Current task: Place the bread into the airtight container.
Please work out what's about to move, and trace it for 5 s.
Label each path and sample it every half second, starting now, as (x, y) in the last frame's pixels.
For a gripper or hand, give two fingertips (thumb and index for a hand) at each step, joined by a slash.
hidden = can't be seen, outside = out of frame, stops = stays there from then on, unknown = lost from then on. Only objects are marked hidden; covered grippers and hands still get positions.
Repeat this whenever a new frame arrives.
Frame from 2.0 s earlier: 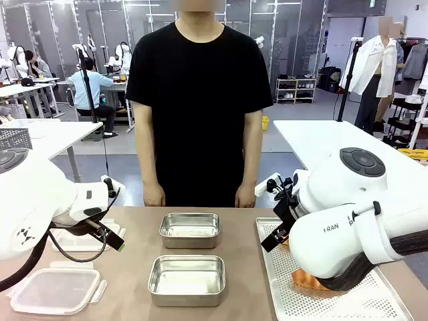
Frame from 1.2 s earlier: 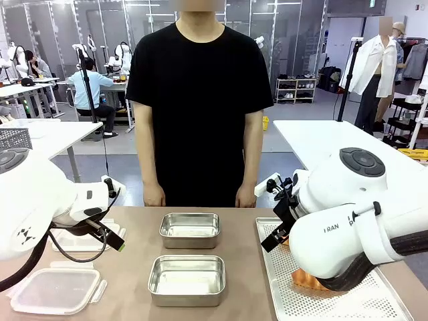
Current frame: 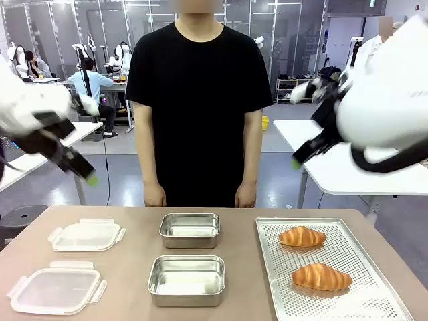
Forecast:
hand on the left: (165, 205)/(159, 211) (160, 205)/(155, 211) (145, 206)/(139, 212) (138, 206)/(132, 213) (145, 205)/(140, 211) (152, 203)/(147, 210) stops
hand on the right: (236, 205)/(241, 211) (233, 204)/(237, 209) (221, 203)/(226, 208) (215, 203)/(220, 208) (220, 204)/(225, 210) (225, 205)/(229, 211) stops
robot's left gripper: (98, 189)/(75, 175) (7, 102)/outside outside outside outside stops
robot's right gripper: (317, 157)/(292, 169) (397, 93)/(369, 103) outside outside stops

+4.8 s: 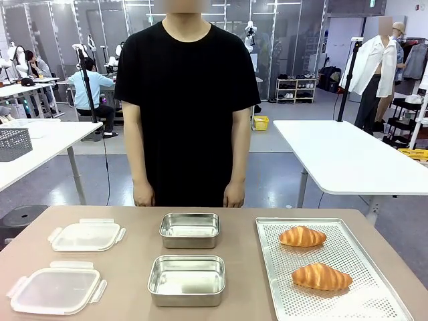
robot's right gripper: outside outside (419, 90)/(418, 115) (364, 200)/(385, 234) (348, 244)/(368, 277) (342, 250)/(356, 280) (343, 249)/(358, 279) (334, 250)/(346, 279) (326, 266)/(335, 294) (323, 264)/(330, 291) (320, 267)/(325, 292)

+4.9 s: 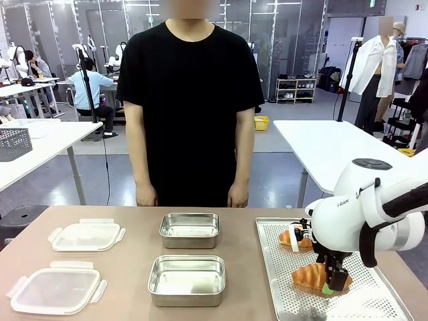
golden croissant: (322, 277) (321, 276) (321, 272) (297, 245) (257, 237) (217, 247) (194, 260) (187, 267) (187, 270) (188, 276) (189, 282)
hand on the left: (157, 204)/(152, 211) (156, 204)/(151, 211) (155, 204)/(150, 211) (155, 204)/(150, 211) (156, 204)/(150, 211) (157, 203)/(152, 210) (161, 202)/(156, 209) (169, 201)/(165, 208) (176, 199)/(172, 207) stops
hand on the right: (229, 205)/(233, 210) (228, 205)/(233, 210) (227, 205)/(231, 211) (227, 205)/(231, 211) (228, 205)/(232, 211) (231, 205)/(236, 211) (239, 206)/(244, 212) (250, 206)/(255, 212) (257, 206)/(262, 212) stops
robot's right gripper: (320, 265)/(326, 291) (320, 273)/(323, 289) (319, 267)/(323, 282) (308, 237)/(312, 252) (256, 231)/(258, 246) (218, 241)/(219, 256) (195, 254)/(193, 269) (190, 261)/(186, 279) (190, 256)/(185, 282) stops

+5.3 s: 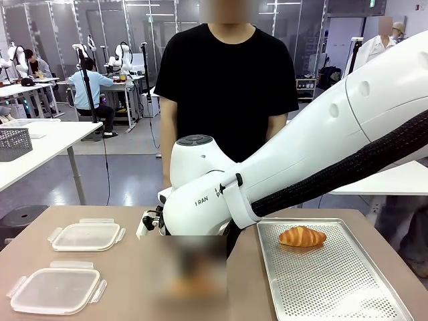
clear plastic lid: (57, 290) (57, 290) (57, 290) (57, 290) (57, 290) (82, 275) (123, 249) (165, 223) (183, 246) (185, 273) (186, 276)
hand on the left: (181, 199)/(176, 207) (174, 200)/(169, 208) (162, 202)/(156, 210) (143, 203)/(138, 211) (115, 202)/(111, 214) (114, 202)/(109, 218) (131, 204)/(124, 222) (147, 207)/(139, 226) (155, 239)/(142, 251) (156, 263)/(140, 270) (157, 267)/(136, 280)
hand on the right: (261, 206)/(266, 212) (253, 206)/(258, 212) (240, 206)/(245, 212) (227, 206)/(232, 212) (216, 207)/(222, 214) (212, 207)/(216, 215) (211, 207)/(213, 216) (211, 207)/(210, 217) (215, 242)/(224, 247) (218, 268)/(235, 271) (218, 271)/(238, 281)
robot's right gripper: (191, 255)/(186, 282) (191, 255)/(186, 282) (200, 238)/(194, 265) (281, 197)/(272, 225) (382, 174)/(360, 201) (404, 171)/(372, 193) (402, 171)/(371, 194) (379, 166)/(352, 186) (351, 168)/(335, 186) (324, 170)/(320, 189) (323, 174)/(319, 192)

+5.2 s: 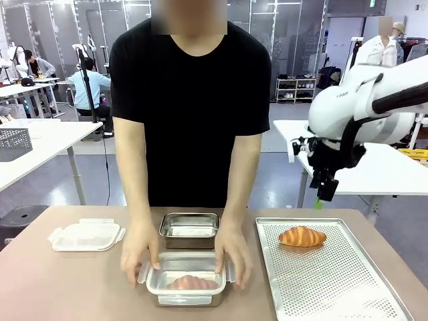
golden croissant: (302, 237) (302, 237) (302, 237) (302, 237) (302, 238) (305, 236) (318, 213) (341, 193) (397, 209) (346, 190) (296, 171)
hand on the left: (157, 267)/(134, 286) (164, 260)/(158, 288) (171, 252)/(182, 290) (174, 257)/(142, 294) (165, 270)/(135, 298) (159, 267)/(129, 291) (163, 228)/(148, 243) (162, 193)/(163, 199) (142, 204)/(136, 210) (168, 203)/(163, 209) (195, 202)/(190, 208)
hand on the right: (218, 271)/(239, 286) (208, 262)/(216, 287) (198, 253)/(194, 289) (208, 267)/(229, 294) (215, 274)/(231, 299) (218, 268)/(239, 292) (233, 230)/(247, 245) (248, 195)/(252, 201) (246, 203)/(251, 207) (266, 205)/(270, 210) (286, 207)/(290, 213)
robot's right gripper: (314, 188)/(316, 206) (303, 204)/(313, 222) (298, 217)/(307, 234) (297, 225)/(306, 242) (297, 233)/(304, 246) (299, 235)/(303, 243) (310, 206)/(312, 213) (351, 184)/(350, 193) (396, 200)/(394, 210) (343, 183)/(343, 194) (289, 164)/(290, 175)

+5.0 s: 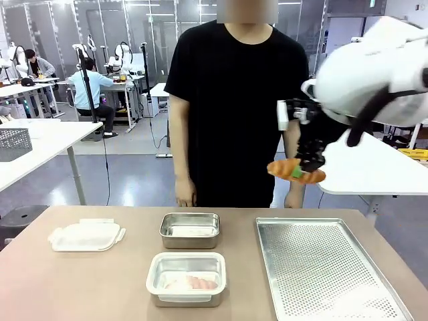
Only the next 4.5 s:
golden croissant: (296, 171) (235, 185) (207, 201) (193, 213) (191, 219) (193, 227) (194, 233) stops
clear plastic lid: (87, 236) (87, 236) (87, 236) (87, 236) (87, 236) (87, 236) (87, 235) (91, 231) (98, 226) (112, 218)
hand on the left: (195, 202)/(190, 208) (168, 203)/(163, 207) (137, 203)/(130, 208) (116, 201)/(110, 207) (109, 201)/(105, 209) (98, 211)/(92, 219) (100, 214)/(93, 222) (105, 212)/(98, 219) (111, 207)/(104, 214) (124, 201)/(118, 207)
hand on the right: (286, 207)/(290, 213) (257, 207)/(261, 213) (225, 207)/(230, 213) (202, 206)/(206, 212) (199, 205)/(204, 211) (197, 205)/(202, 211) (198, 205)/(202, 211) (199, 205)/(204, 211) (203, 205)/(208, 211) (218, 205)/(223, 211)
robot's right gripper: (289, 164)/(290, 175) (231, 178)/(231, 187) (203, 193)/(202, 203) (190, 209)/(189, 218) (189, 213)/(187, 223) (192, 208)/(189, 226) (193, 206)/(189, 224) (193, 206)/(189, 224) (193, 206)/(189, 224) (199, 189)/(195, 207)

